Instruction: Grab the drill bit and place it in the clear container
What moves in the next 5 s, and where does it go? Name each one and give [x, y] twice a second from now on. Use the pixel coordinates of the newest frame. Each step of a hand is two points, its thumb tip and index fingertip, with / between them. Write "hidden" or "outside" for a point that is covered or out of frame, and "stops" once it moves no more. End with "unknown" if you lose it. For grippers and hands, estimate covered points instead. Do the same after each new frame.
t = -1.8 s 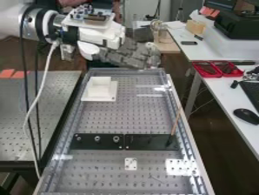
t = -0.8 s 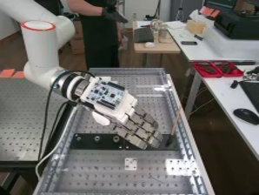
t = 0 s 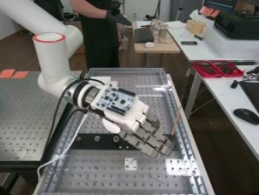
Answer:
five-fingered robot hand: [150, 126]/[157, 126] [153, 128]/[161, 127] [155, 130]/[166, 131] [153, 129]/[174, 135] [150, 123]/[173, 126] [149, 120]/[173, 120] [150, 125]/[168, 125] [151, 133]/[160, 135] [152, 134]/[160, 135] [153, 132]/[162, 131] [153, 131]/[161, 129]
human hand in black glove on the left: [125, 17]/[132, 24] [126, 18]/[132, 25] [127, 18]/[133, 24] [124, 14]/[130, 18] [123, 14]/[128, 18] [123, 14]/[128, 19] [125, 18]/[131, 24] [126, 23]/[132, 30] stops

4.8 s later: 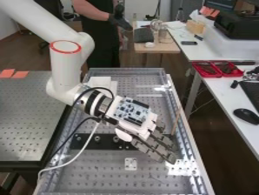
five-fingered robot hand: [153, 131]/[161, 129] [153, 131]/[161, 130] [153, 131]/[161, 129] [153, 131]/[161, 131] [154, 132]/[161, 131] [154, 132]/[161, 131] [154, 132]/[161, 131] [154, 129]/[162, 128] [156, 116]/[163, 115] [157, 92]/[163, 91] [158, 68]/[164, 67]

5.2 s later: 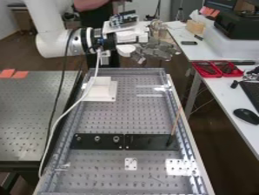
thin dark drill bit: [160, 63] [160, 68] [159, 78] [157, 85] [156, 86] stops
five-fingered robot hand: [159, 58]/[164, 58] [159, 63]/[164, 63] [157, 72]/[164, 73] [156, 78]/[166, 79] [158, 74]/[169, 76] [158, 67]/[171, 68] [155, 47]/[169, 46] [153, 36]/[168, 33] stops
human hand in black glove on the left: outside [128, 3]/[134, 7] [130, 9]/[136, 14] [130, 9]/[136, 14] [129, 4]/[134, 7] [128, 0]/[134, 2] outside outside outside outside outside
bare human hand on the right: outside outside outside [124, 41]/[122, 47] [128, 36]/[127, 41] [131, 32]/[130, 37] outside outside outside outside outside

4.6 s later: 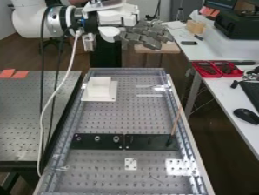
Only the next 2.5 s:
five-fingered robot hand: [154, 35]/[168, 32] [154, 35]/[168, 31] [154, 34]/[168, 31] [154, 33]/[168, 30] [153, 33]/[168, 30] [151, 29]/[166, 25]

